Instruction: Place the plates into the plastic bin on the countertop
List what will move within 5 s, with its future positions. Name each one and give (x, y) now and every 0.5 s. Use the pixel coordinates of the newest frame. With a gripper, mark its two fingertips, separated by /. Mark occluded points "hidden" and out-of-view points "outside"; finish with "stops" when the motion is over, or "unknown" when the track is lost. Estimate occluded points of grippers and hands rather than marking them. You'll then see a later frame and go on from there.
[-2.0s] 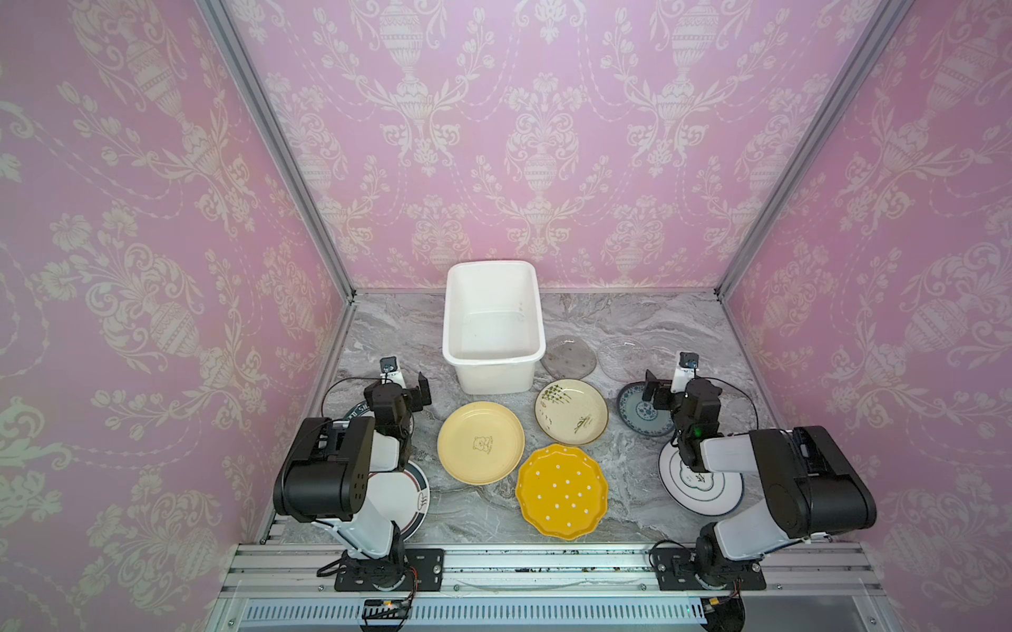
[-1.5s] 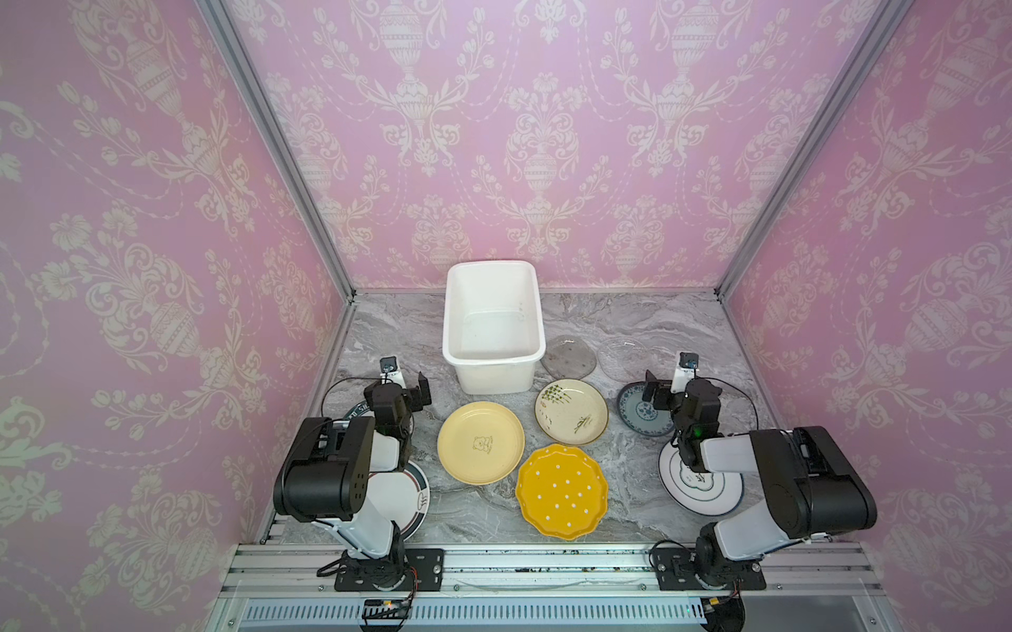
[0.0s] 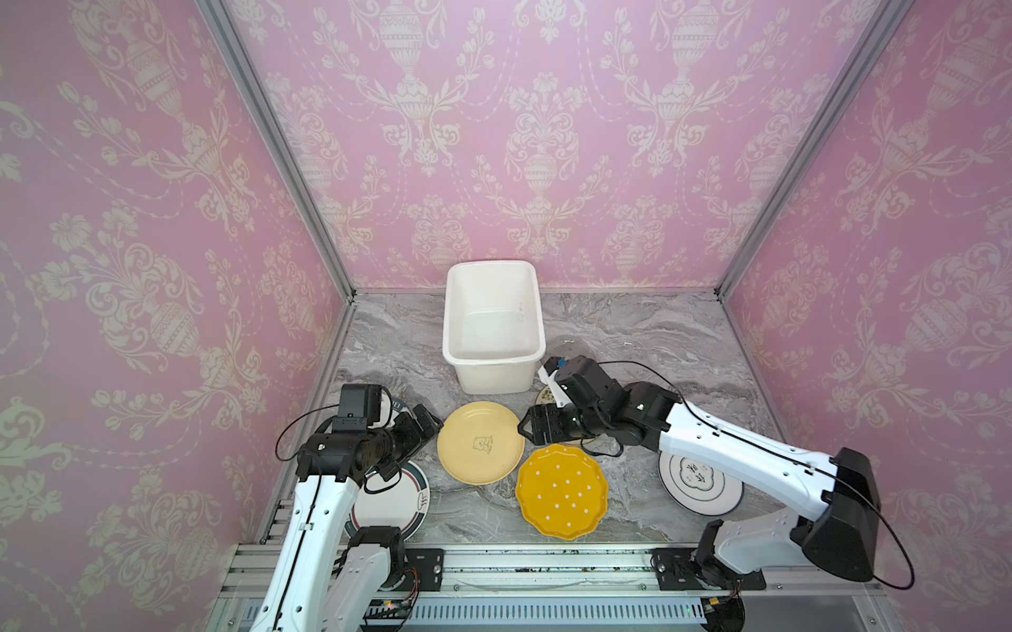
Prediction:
pale yellow plate: (481, 442) (481, 442) (481, 442) (481, 442) (475, 437) (474, 428) (465, 421) (460, 425) (453, 421) (448, 413) (447, 407)
robot's left gripper: (409, 455)/(441, 424) (417, 470)/(446, 437) (421, 467)/(446, 435) (422, 469)/(446, 435) (421, 467)/(445, 433) (403, 454)/(430, 426) (407, 452)/(426, 437) (417, 442)/(419, 440) (408, 441)/(410, 439) (405, 434)/(407, 432) (405, 427)/(407, 425)
robot's right gripper: (519, 428)/(548, 425) (502, 433)/(528, 432) (510, 429)/(532, 432) (510, 436)/(521, 437) (514, 434)/(515, 434) (516, 422)/(517, 422) (507, 417)/(508, 417) (504, 420)/(505, 420) (516, 364)/(539, 367) (541, 332)/(562, 336) (534, 330)/(544, 332)

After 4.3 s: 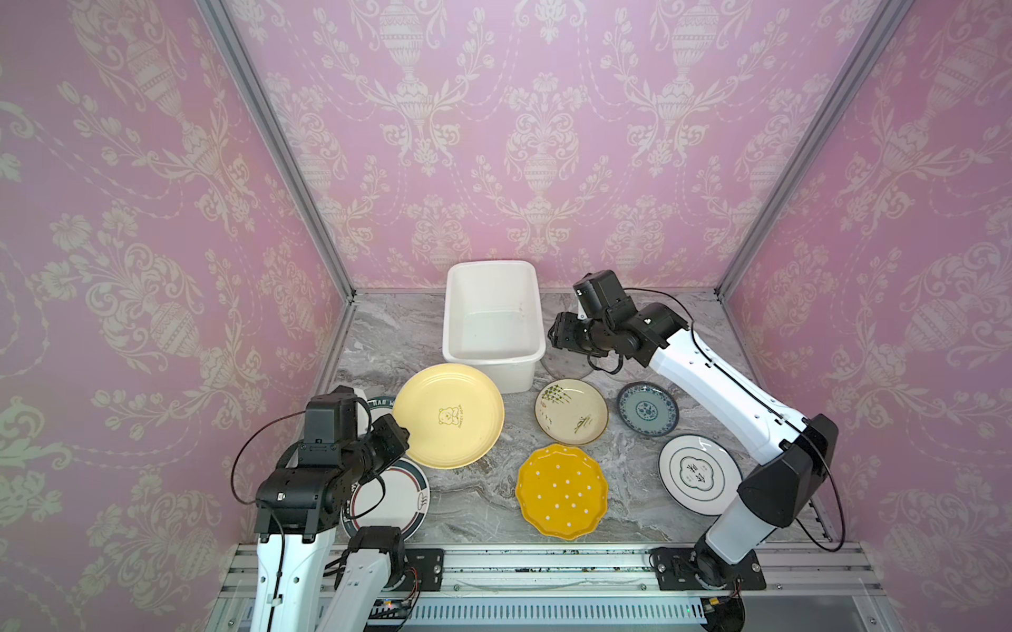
pale yellow plate: (448, 416) (448, 411) (445, 402) (441, 391) (435, 384) (429, 381) (419, 369) (441, 352) (460, 349) (467, 351) (465, 358)
white plastic bin: (493, 325) (493, 325) (487, 330) (480, 347) (470, 373) (464, 387) stops
robot's left gripper: (405, 434)/(407, 433) (406, 431)/(408, 429) (405, 426)/(407, 424) (399, 417)/(401, 415) (396, 414)/(398, 412) (393, 413)/(394, 411) (390, 409)/(391, 407) (418, 386)/(418, 383) (444, 387)/(444, 384) (460, 388)/(460, 386) (457, 395)/(457, 392)
robot's right gripper: (548, 334)/(571, 339) (532, 329)/(550, 332) (531, 334)/(538, 335) (520, 352)/(524, 352) (516, 386)/(521, 386) (509, 402)/(518, 403) (534, 370)/(558, 377) (562, 371)/(586, 379) (574, 370)/(598, 379) (584, 370)/(608, 380) (593, 369)/(616, 380)

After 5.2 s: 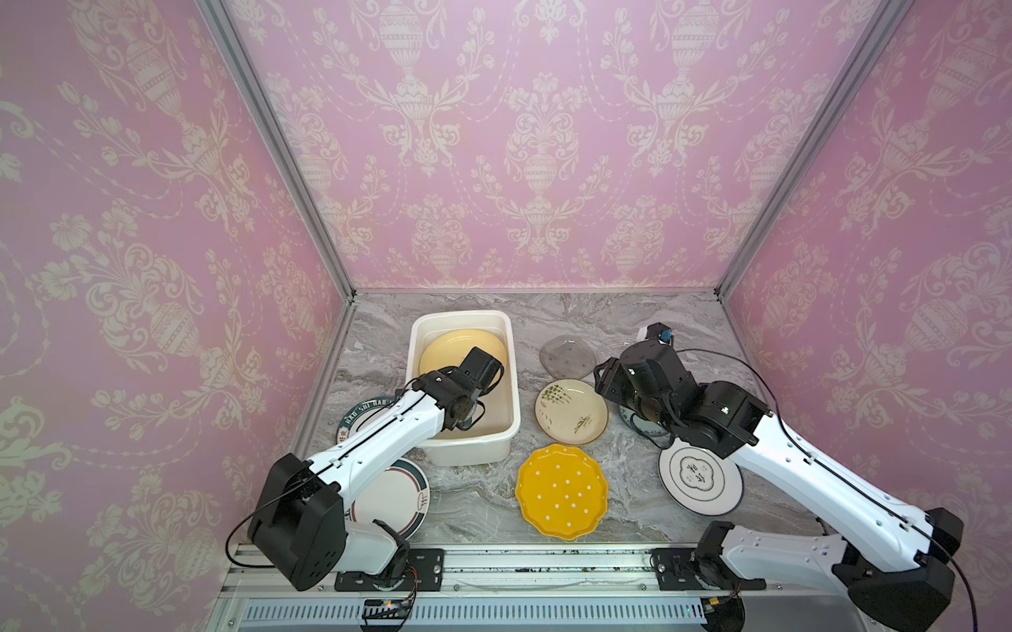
pale yellow plate: (463, 362) (459, 371) (454, 392) (459, 387) stops
robot's left gripper: (455, 398)/(455, 395) (449, 401)/(450, 396) (451, 413)/(453, 403) (454, 429)/(458, 405) (452, 435)/(459, 395) (443, 419)/(457, 377) (436, 376)/(478, 353) (464, 471)/(508, 466) (498, 491)/(547, 493) (508, 498)/(556, 492) (518, 475)/(567, 474)
robot's right gripper: (596, 369)/(619, 380) (600, 372)/(624, 383) (602, 372)/(625, 383) (608, 369)/(631, 381) (602, 371)/(634, 385) (585, 395)/(625, 406) (587, 448)/(622, 455) (585, 463)/(618, 473) (592, 470)/(625, 482) (600, 479)/(622, 489) (606, 488)/(621, 494)

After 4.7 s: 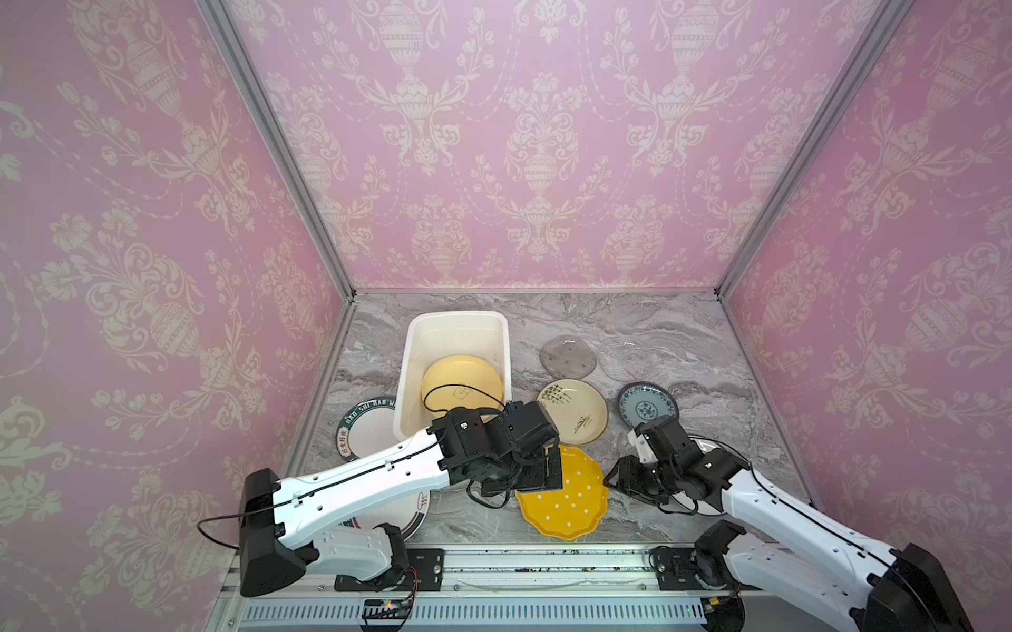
yellow polka-dot scalloped plate: (561, 491) (561, 491) (573, 494) (582, 495) (589, 495) (591, 495) (589, 495) (586, 497) (582, 493) (584, 489) (594, 475)
robot's left gripper: (512, 484)/(561, 479) (522, 467)/(571, 471) (536, 453)/(584, 467) (548, 455)/(593, 470) (544, 475)/(587, 479) (544, 480)/(586, 479) (548, 483)/(587, 478) (545, 484)/(583, 479) (541, 482)/(579, 477) (541, 481)/(579, 476) (551, 461)/(592, 457)
robot's right gripper: (604, 483)/(621, 491) (604, 490)/(618, 495) (612, 489)/(619, 492) (633, 491)/(639, 493) (625, 484)/(648, 495) (612, 476)/(637, 490) (604, 478)/(628, 492) (605, 485)/(623, 497) (603, 481)/(613, 490) (606, 480)/(611, 485) (622, 470)/(627, 473)

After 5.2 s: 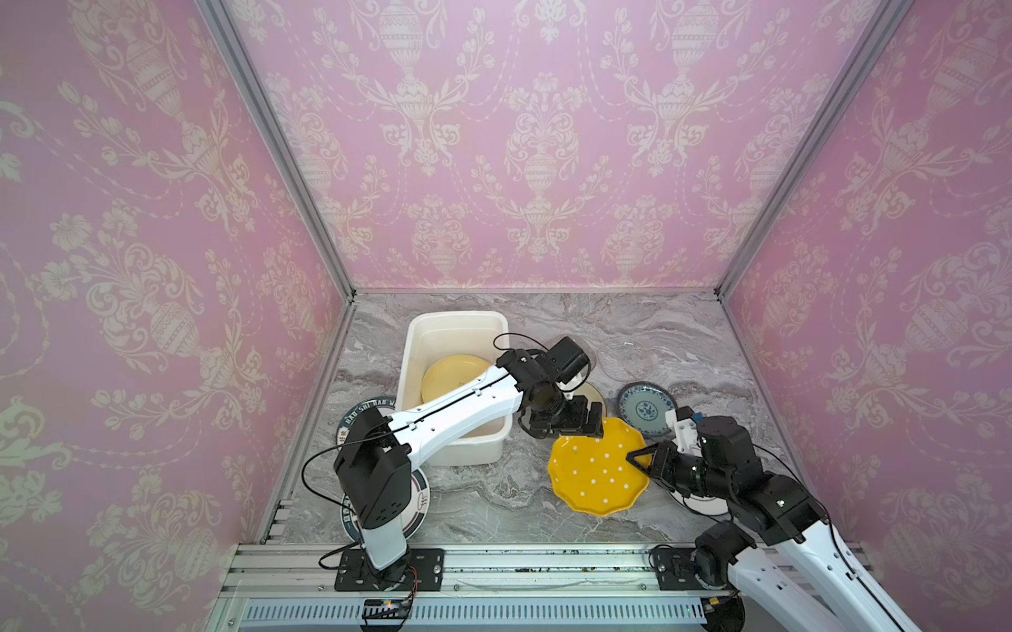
white plastic bin: (454, 389) (454, 389) (454, 389) (454, 389) (454, 389) (455, 388) (462, 387) (480, 385) (476, 382) (469, 381) (462, 381)
yellow polka-dot scalloped plate: (599, 466) (593, 379) (531, 368) (465, 352) (430, 349) (446, 366) (467, 368) (477, 357) (474, 364) (468, 369) (462, 365)
robot's left gripper: (558, 434)/(601, 434) (511, 333)/(552, 328) (413, 342)/(461, 334) (367, 367)/(416, 352) (338, 387)/(389, 368) (334, 392)/(387, 374) (339, 389)/(392, 371) (346, 384)/(400, 367) stops
robot's right gripper: (627, 456)/(632, 460) (627, 371)/(631, 375) (561, 360)/(567, 366) (493, 358)/(498, 365) (454, 361)/(457, 369) (470, 383)/(473, 391) (493, 378)/(495, 386) (509, 365)/(512, 373) (488, 364)/(492, 371) (488, 372)/(492, 379) (475, 370)/(478, 378)

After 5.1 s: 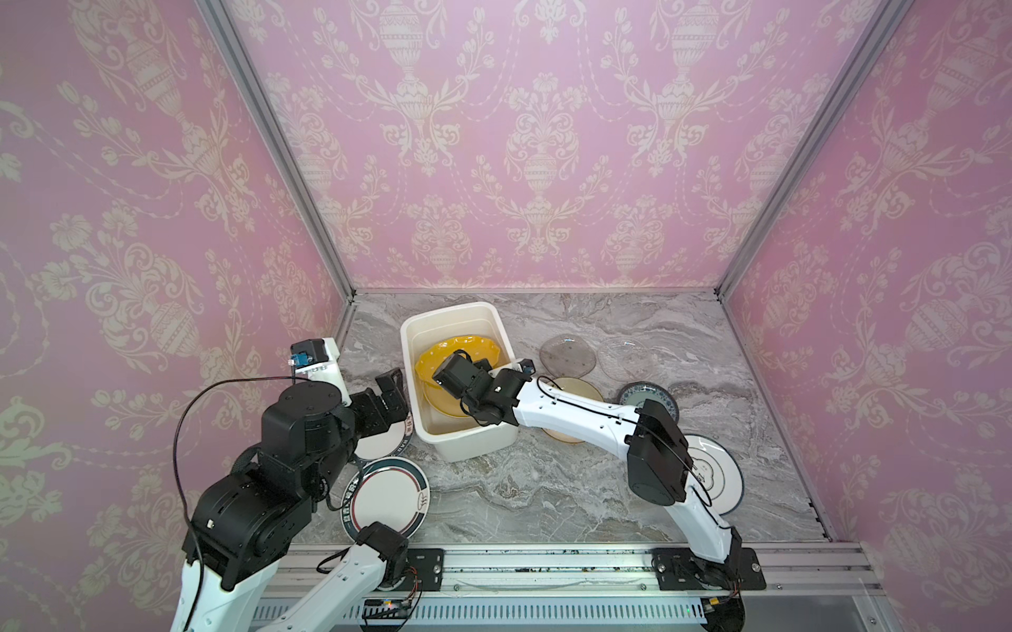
yellow polka-dot scalloped plate: (460, 363) (460, 363) (453, 353) (447, 347) (458, 362) (460, 369) (459, 377) (459, 383) stops
robot's left gripper: (346, 387)/(400, 372) (348, 390)/(402, 375) (347, 390)/(402, 376) (347, 391)/(402, 377) (347, 391)/(401, 378) (349, 395)/(403, 382) (350, 394)/(405, 383) (351, 392)/(406, 381) (344, 391)/(400, 380) (357, 399)/(410, 383) (374, 414)/(421, 389)
robot's right gripper: (475, 369)/(478, 377) (478, 369)/(481, 376) (471, 358)/(476, 365) (464, 361)/(467, 368) (474, 373)/(478, 380) (478, 377)/(483, 384) (475, 368)/(483, 384) (480, 363)/(492, 389) (465, 354)/(486, 377) (450, 328)/(480, 332) (505, 385)/(530, 377)

